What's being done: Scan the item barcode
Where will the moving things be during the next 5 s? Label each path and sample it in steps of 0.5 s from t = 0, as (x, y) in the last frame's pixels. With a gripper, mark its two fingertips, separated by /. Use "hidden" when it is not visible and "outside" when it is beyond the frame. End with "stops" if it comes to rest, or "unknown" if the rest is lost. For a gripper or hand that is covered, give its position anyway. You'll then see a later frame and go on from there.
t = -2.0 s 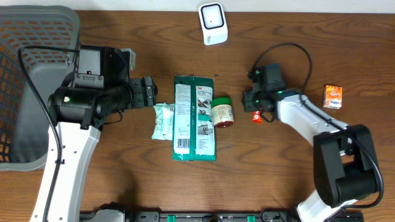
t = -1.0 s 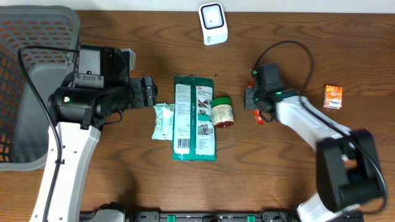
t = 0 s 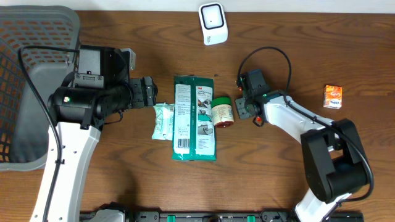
red coffee stick sachet: (250, 104) (250, 104) (251, 102) (249, 104) (250, 107) (250, 109) (255, 109) (254, 109) (254, 109) (254, 112) (257, 105)
robot's right gripper: (241, 107)/(253, 104) (244, 108)/(254, 105) (247, 108)/(259, 104) (252, 106)/(252, 106) (251, 106)/(251, 106) (249, 112)/(249, 112) (257, 109)/(262, 113) (259, 110)/(263, 114) (247, 109)/(257, 109) (253, 111)/(253, 111) (271, 96)/(271, 96)

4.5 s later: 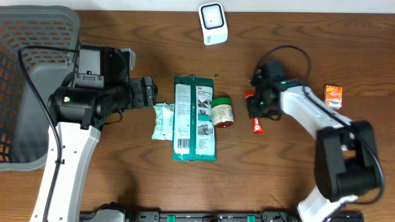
red coffee stick sachet: (254, 112) (257, 105) (260, 98) (263, 92) (224, 100) (205, 111) (205, 113) (204, 114) (202, 114) (202, 114) hidden
robot's right gripper: (253, 111)/(253, 111) (271, 96)/(271, 96) (289, 98)/(289, 98) (258, 91)/(258, 91) (214, 101)/(239, 91) (206, 101)/(226, 93) (195, 103)/(212, 101) (193, 119)/(201, 118) (198, 115)/(198, 115) (193, 119)/(209, 116) (196, 125)/(209, 123)

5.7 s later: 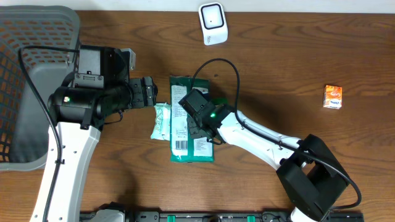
red coffee stick sachet: hidden hidden (211, 99) (217, 107) (212, 116) (206, 121) (206, 121) (206, 121) (206, 121) hidden hidden
robot's right gripper: (196, 127)/(204, 125) (199, 121)/(199, 121) (215, 110)/(215, 110) (217, 120)/(217, 120) (232, 121)/(233, 121) (237, 126)/(241, 126) (215, 140)/(223, 138) (206, 146)/(218, 141) (204, 138)/(217, 134) (202, 132)/(216, 128) (200, 132)/(210, 129)

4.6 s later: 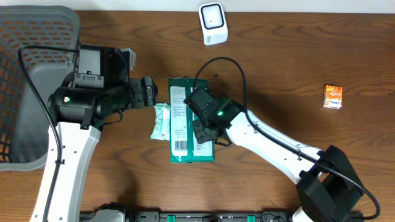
robot's right gripper: (199, 132)/(213, 128) (200, 132)/(210, 128) (204, 129)/(204, 129) (202, 122)/(202, 122) (195, 123)/(201, 121) (213, 139)/(224, 135) (221, 147)/(232, 141) (220, 151)/(227, 146) (223, 150)/(227, 147) (227, 150)/(230, 148) (228, 149)/(228, 149)

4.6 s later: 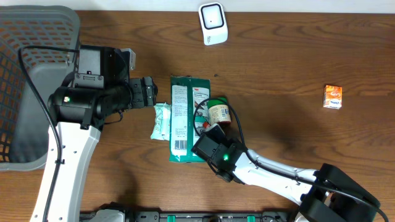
red coffee stick sachet: (220, 141) (220, 148) (219, 156) (219, 158) (219, 158) (227, 159) (236, 161) (241, 162) (241, 162) (242, 142) (232, 119)
robot's right gripper: (228, 149)/(229, 148) (222, 144)/(222, 144) (235, 133)/(240, 131) (217, 155)/(228, 154) (217, 149)/(223, 149) (224, 148)/(224, 148) (268, 141)/(268, 141) (243, 154)/(251, 156) (236, 174)/(247, 175) (245, 165)/(245, 165) (239, 122)/(239, 122)

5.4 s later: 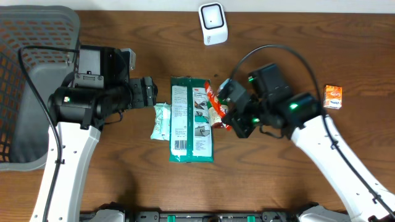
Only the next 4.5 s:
red coffee stick sachet: (217, 105) (224, 91) (228, 82) (229, 86) (229, 91) (223, 88) (216, 85) (217, 88) (220, 92) (222, 94)
robot's left gripper: (128, 92)/(155, 90) (155, 76)/(178, 78) (201, 71)/(210, 90) (216, 74)/(225, 96) (230, 83)/(237, 103) (235, 91)/(235, 92) (214, 81)/(215, 81) (220, 87)/(221, 87) (224, 93)/(225, 93) (225, 95)/(227, 95)
robot's right gripper: (224, 119)/(224, 119) (226, 111)/(226, 111) (222, 104)/(222, 104) (223, 111)/(223, 111) (226, 115)/(226, 115) (228, 119)/(223, 103) (231, 116)/(233, 99) (225, 117)/(229, 102) (224, 114)/(225, 107) (224, 114)/(224, 114)

